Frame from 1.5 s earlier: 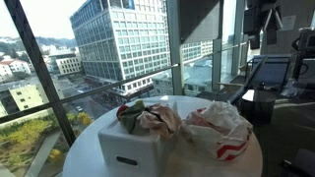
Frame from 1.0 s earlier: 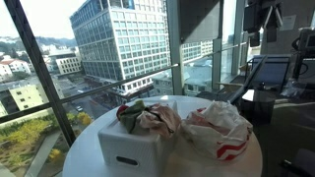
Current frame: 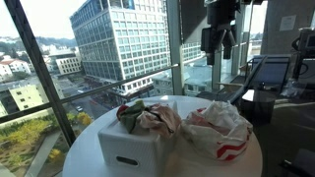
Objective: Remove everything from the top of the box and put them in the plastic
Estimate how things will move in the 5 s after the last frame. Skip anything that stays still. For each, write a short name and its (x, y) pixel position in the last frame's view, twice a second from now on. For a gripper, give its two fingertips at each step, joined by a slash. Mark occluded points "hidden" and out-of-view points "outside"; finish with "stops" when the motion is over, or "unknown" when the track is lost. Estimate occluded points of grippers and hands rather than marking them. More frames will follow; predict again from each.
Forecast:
red plush fruit with green leaves: (130, 116) (130, 116) (130, 116) (130, 115) (130, 113) (130, 107) (136, 90) (174, 72) (207, 81) (214, 105) (216, 117)
gripper: (227, 59)/(212, 65) (184, 76)/(167, 83) (155, 93)/(138, 101) (145, 104)/(129, 113) (141, 107)/(130, 115) (136, 102)/(133, 104) (137, 76)/(135, 76) (171, 47)/(170, 47) (213, 70)/(211, 70) (224, 95)/(222, 95) (221, 111)/(220, 112)

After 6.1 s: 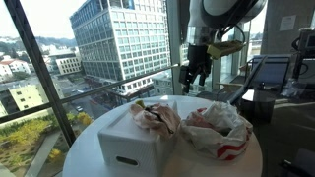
thin black cable: (159, 118) (159, 118) (159, 118) (159, 118) (159, 118) (159, 118) (160, 118) (162, 111) (164, 100) (202, 97) (216, 121)
gripper: (200, 85)/(186, 92) (180, 90)/(162, 98) (167, 94)/(148, 101) (168, 98)/(148, 104) (164, 99)/(145, 104) (160, 104)/(142, 106) (155, 108)/(144, 110) (155, 105)/(150, 106) (163, 85)/(157, 86) (201, 84)/(195, 85) (216, 112)/(210, 114)

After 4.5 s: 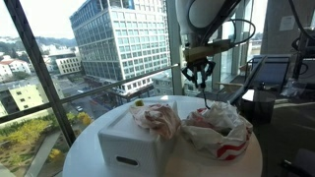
thin black cable: (205, 97) (216, 122) (217, 131) hidden hidden hidden hidden hidden hidden hidden hidden
crumpled pink cloth: (157, 120) (157, 120) (157, 120) (157, 120) (157, 120) (157, 120) (158, 121) (156, 111) (168, 88) (194, 80) (220, 93)
small green and purple toy: (140, 104) (140, 104) (140, 104) (140, 104) (140, 104) (140, 104) (140, 104) (139, 104) (143, 102) (147, 100) (146, 101)
gripper: (203, 85)/(197, 87) (216, 113)/(210, 115) (215, 126)/(210, 128) (211, 115)/(197, 120) (181, 87)/(165, 93) (161, 102)/(143, 108) (164, 120)/(151, 128) (154, 112)/(150, 114) (164, 72)/(162, 72) (198, 56)/(195, 57) (221, 70)/(219, 71)

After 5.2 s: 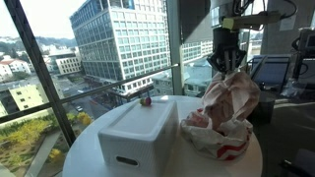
crumpled pink cloth: (230, 98) (224, 110) (217, 122) (216, 127) (213, 124) stops
small green and purple toy: (146, 102) (146, 101) (147, 101) (144, 103) (145, 101) (146, 101) (144, 102) (147, 100) (148, 99) (157, 84) (177, 85)
gripper: (228, 81)/(225, 81) (219, 105)/(217, 106) (210, 120)/(209, 121) (211, 124)/(207, 127) (200, 98)/(191, 105) (169, 85)/(159, 93) (154, 91)/(145, 98) (149, 95)/(140, 102) (149, 99)/(145, 102) (158, 84)/(153, 86) (179, 86)/(173, 88)

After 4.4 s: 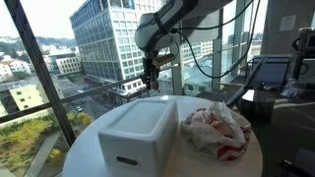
small green and purple toy: (153, 85) (173, 82) (193, 94) (212, 107) (230, 119) (224, 121) (222, 126) (223, 127) (224, 129) stops
gripper: (154, 86)/(149, 89) (175, 84)/(169, 86) (195, 95)/(188, 97) (224, 116)/(217, 118) (229, 118)/(223, 121) (221, 121)/(216, 124) (217, 123)/(208, 129) (215, 104)/(204, 112) (208, 105)/(194, 113) (208, 120)/(192, 127) (211, 130)/(196, 139)

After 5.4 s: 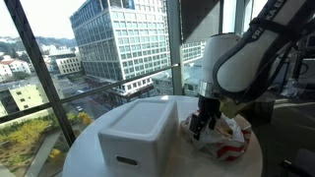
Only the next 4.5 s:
gripper: (211, 129)/(197, 138) (216, 130)/(203, 139) (221, 129)/(209, 140) (217, 130)/(206, 141) (215, 128)/(205, 140) (214, 129)/(204, 141) (214, 129)/(204, 141) (213, 124)/(201, 135) stops

